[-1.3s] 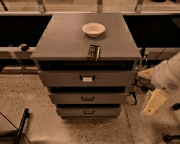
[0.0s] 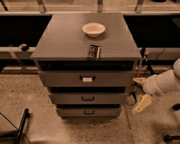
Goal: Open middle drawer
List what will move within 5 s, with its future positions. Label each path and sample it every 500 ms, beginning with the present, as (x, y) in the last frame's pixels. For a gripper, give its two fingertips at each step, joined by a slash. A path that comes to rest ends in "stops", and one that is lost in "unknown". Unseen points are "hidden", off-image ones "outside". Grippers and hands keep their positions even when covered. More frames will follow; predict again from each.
robot gripper: (133, 80)/(134, 112) (129, 81)/(128, 114) (124, 82)/(121, 117) (120, 83)/(117, 119) (115, 86)/(116, 120) (110, 89)/(114, 121) (108, 90)/(113, 119) (107, 89)/(112, 116) (107, 87)/(111, 113) (108, 90)/(111, 110) (109, 92)/(110, 110)

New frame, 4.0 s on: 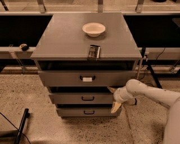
grey drawer with black handle: (88, 96) (88, 96) (88, 97) (88, 98) (88, 101) (88, 104) stops
robot gripper: (107, 87)/(111, 113) (108, 90)/(111, 110) (109, 92)/(110, 110) (109, 95)/(111, 113) (109, 100)/(111, 117) (109, 105)/(113, 122) (110, 107)/(113, 125) (108, 105)/(112, 122) (105, 102)/(107, 111) (104, 102)/(105, 103) (104, 103)/(105, 105)

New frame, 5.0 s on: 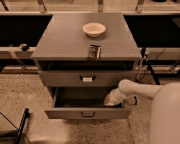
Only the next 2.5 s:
grey drawer with black handle: (88, 105) (88, 106) (88, 108) (88, 110) (88, 112) (88, 114)
robot gripper: (104, 103)/(105, 105) (105, 106)/(105, 108) (105, 110)/(106, 111) (105, 114)/(106, 116) (105, 119)/(106, 121) (106, 122)/(107, 124)

